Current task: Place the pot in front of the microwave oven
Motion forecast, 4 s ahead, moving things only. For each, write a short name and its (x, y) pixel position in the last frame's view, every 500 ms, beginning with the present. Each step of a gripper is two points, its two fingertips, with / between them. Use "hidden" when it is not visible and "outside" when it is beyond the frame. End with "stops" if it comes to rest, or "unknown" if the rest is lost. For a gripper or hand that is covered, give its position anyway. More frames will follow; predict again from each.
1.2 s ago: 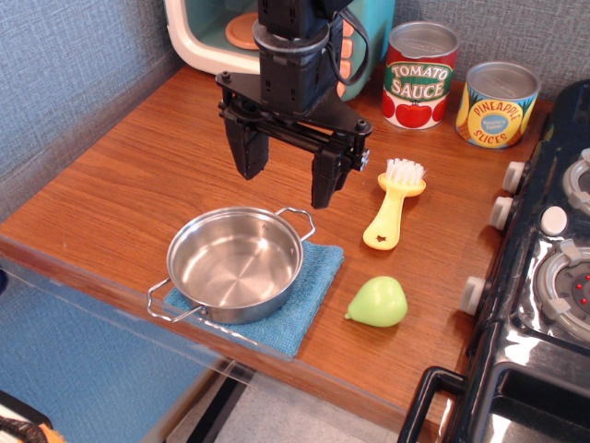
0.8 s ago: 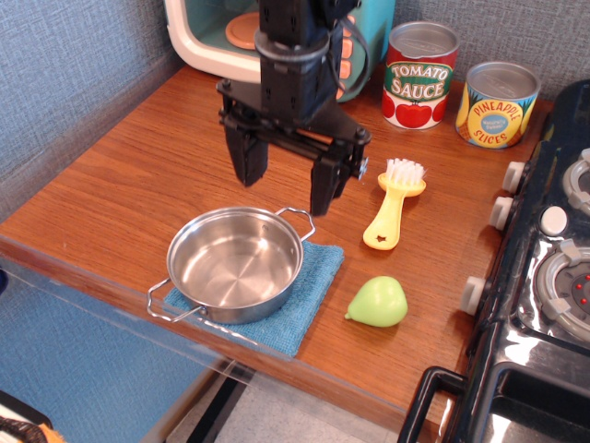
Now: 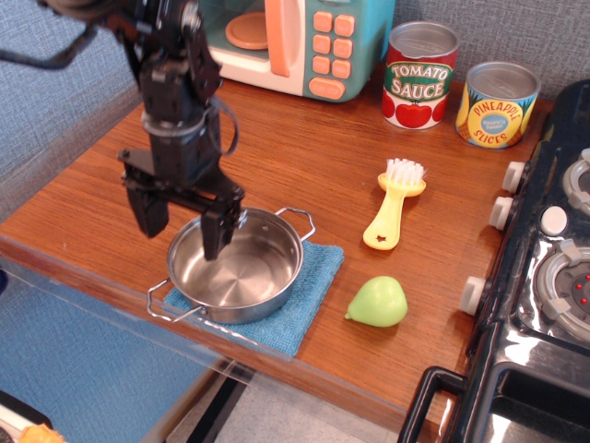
silver metal pot: (235, 265) (235, 265) (242, 264) (263, 166) (238, 138) (210, 128) (216, 124) stops
black robot gripper: (153, 234)/(211, 258) (169, 257)/(206, 273) (183, 265)/(194, 270) (198, 173)/(210, 179) (179, 148)/(191, 150) (159, 142)/(171, 138) (161, 123)/(184, 121) (153, 90)/(204, 98) (164, 96)/(226, 113)

